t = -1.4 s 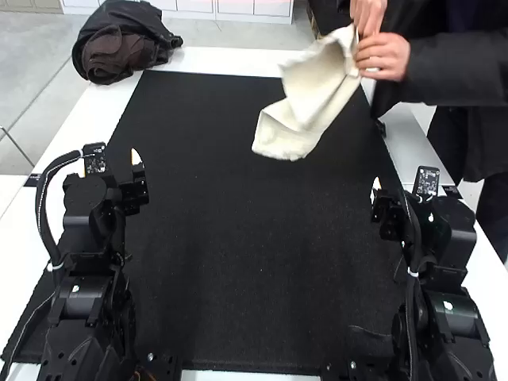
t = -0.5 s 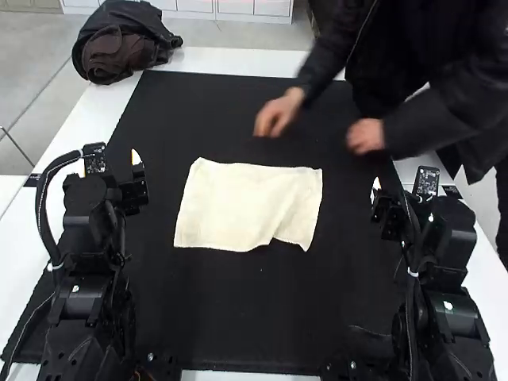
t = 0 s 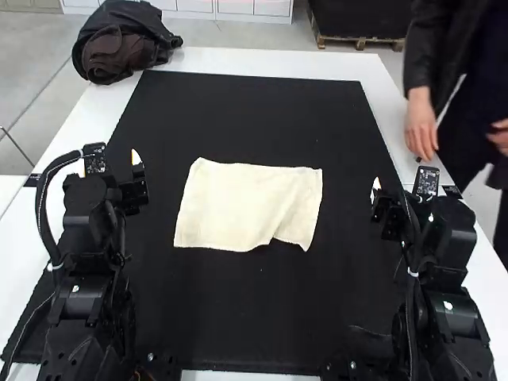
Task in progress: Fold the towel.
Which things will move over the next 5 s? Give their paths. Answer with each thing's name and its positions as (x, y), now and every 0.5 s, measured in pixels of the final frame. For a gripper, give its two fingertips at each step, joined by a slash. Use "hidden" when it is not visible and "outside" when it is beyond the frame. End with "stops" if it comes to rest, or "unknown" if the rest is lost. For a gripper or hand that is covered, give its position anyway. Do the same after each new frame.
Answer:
robot's left gripper: (90, 165)/(135, 154) (90, 165)/(135, 154) (90, 165)/(135, 154) (91, 166)/(135, 154) (93, 172)/(135, 156) (94, 173)/(135, 156) (94, 174)/(135, 156) (86, 152)/(130, 136) (76, 109)/(126, 108) (87, 29)/(137, 39) (129, 90)/(165, 102)
robot's right gripper: (379, 180)/(420, 181) (379, 180)/(420, 181) (379, 180)/(420, 181) (379, 180)/(420, 181) (379, 180)/(420, 181) (379, 180)/(420, 181) (379, 180)/(420, 181) (379, 174)/(421, 171) (386, 148)/(432, 138) (394, 73)/(442, 63) (356, 123)/(388, 125)

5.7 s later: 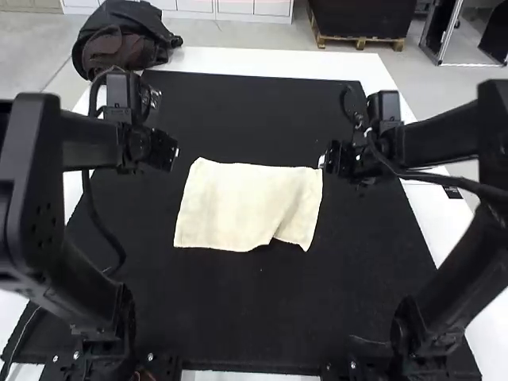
cream towel: (248, 205) (248, 205) (248, 205) (248, 205) (248, 205) (248, 205) (247, 203) (245, 201) (246, 195) (246, 190) (247, 184)
robot's left gripper: (143, 136)/(176, 146) (158, 154)/(188, 161) (169, 163)/(196, 165) (172, 171)/(199, 172) (174, 175)/(199, 176) (175, 176)/(198, 178) (190, 177)/(190, 177) (189, 169)/(189, 169) (187, 152)/(187, 152) (183, 144)/(183, 144) (183, 132)/(183, 132)
robot's right gripper: (321, 161)/(348, 164) (316, 171)/(342, 175) (308, 169)/(333, 172) (307, 174)/(331, 177) (304, 173)/(328, 175) (303, 174)/(327, 176) (312, 179)/(312, 179) (312, 171)/(312, 171) (312, 165)/(312, 165) (316, 157)/(316, 157) (315, 152)/(315, 152)

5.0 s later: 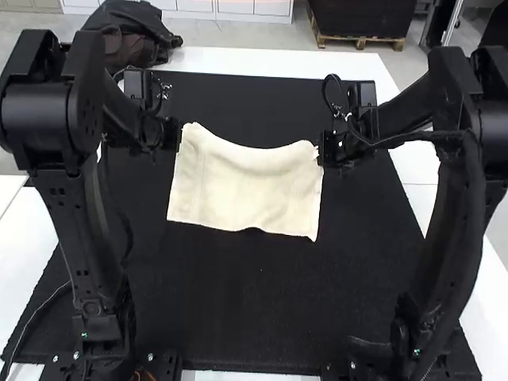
cream towel: (247, 184) (244, 187) (243, 191) (244, 198) (244, 204) (244, 208) stops
robot's left gripper: (183, 132)/(183, 132) (178, 138)/(178, 138) (174, 139)/(174, 139) (174, 153)/(174, 153) (166, 170)/(166, 170) (166, 186)/(166, 186) (166, 195)/(166, 195) (147, 193)/(177, 201) (140, 183)/(171, 191) (138, 172)/(170, 177) (137, 169)/(169, 168)
robot's right gripper: (315, 152)/(315, 152) (316, 155)/(316, 155) (316, 176)/(316, 176) (318, 178)/(318, 178) (318, 186)/(318, 186) (318, 206)/(318, 206) (317, 218)/(317, 218) (302, 216)/(323, 216) (313, 201)/(336, 201) (314, 196)/(338, 196) (307, 206)/(330, 205)

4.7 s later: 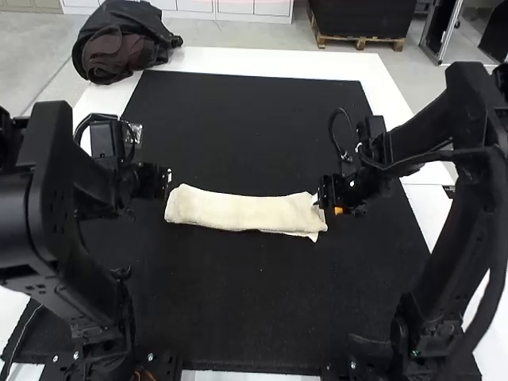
cream towel: (245, 212) (245, 212) (245, 212) (244, 212) (245, 212) (248, 210) (240, 204) (223, 206) (215, 206) (208, 206) (202, 207)
robot's left gripper: (137, 169)/(170, 170) (136, 166)/(169, 165) (135, 162)/(168, 161) (135, 163)/(168, 161) (135, 163)/(168, 161) (126, 163)/(160, 160) (125, 160)/(159, 157) (113, 161)/(148, 156) (98, 173)/(134, 166) stops
robot's right gripper: (313, 202)/(336, 202) (305, 206)/(328, 205) (304, 211)/(327, 211) (298, 209)/(321, 209) (307, 216)/(307, 216) (313, 199)/(313, 199) (273, 170)/(273, 170) (231, 180)/(231, 180) (205, 180)/(205, 180) (189, 181)/(189, 181) (164, 168)/(186, 167)

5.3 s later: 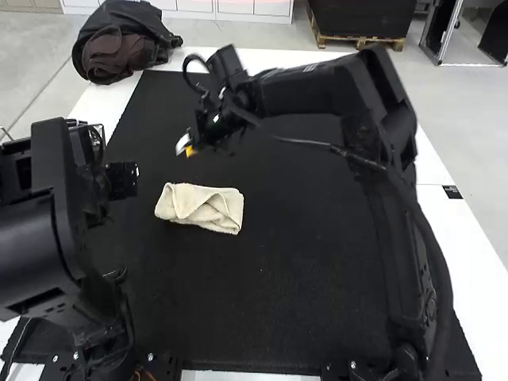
robot's right gripper: (177, 146)/(185, 146) (216, 165)/(216, 165) (225, 184)/(225, 184) (224, 190)/(224, 190) (216, 199)/(216, 199) (207, 214)/(207, 214) (201, 209)/(201, 209) (192, 180)/(192, 180) (191, 193)/(191, 193) (188, 196)/(188, 196) (186, 196)/(186, 196)

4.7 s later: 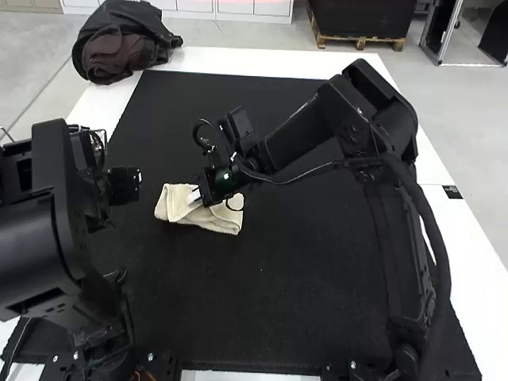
robot's left gripper: (101, 178)/(137, 170) (102, 177)/(138, 170) (103, 177)/(138, 170) (104, 178)/(139, 171) (95, 140)/(131, 132) (108, 37)/(148, 33) outside outside (48, 31)/(114, 33) (71, 118)/(123, 112) (96, 161)/(141, 155)
robot's right gripper: (187, 196)/(187, 196) (189, 200)/(189, 200) (186, 208)/(186, 208) (185, 204)/(185, 204) (169, 78)/(188, 92) outside outside outside (485, 24)/outside (405, 139)/(450, 150) (391, 174)/(431, 186)

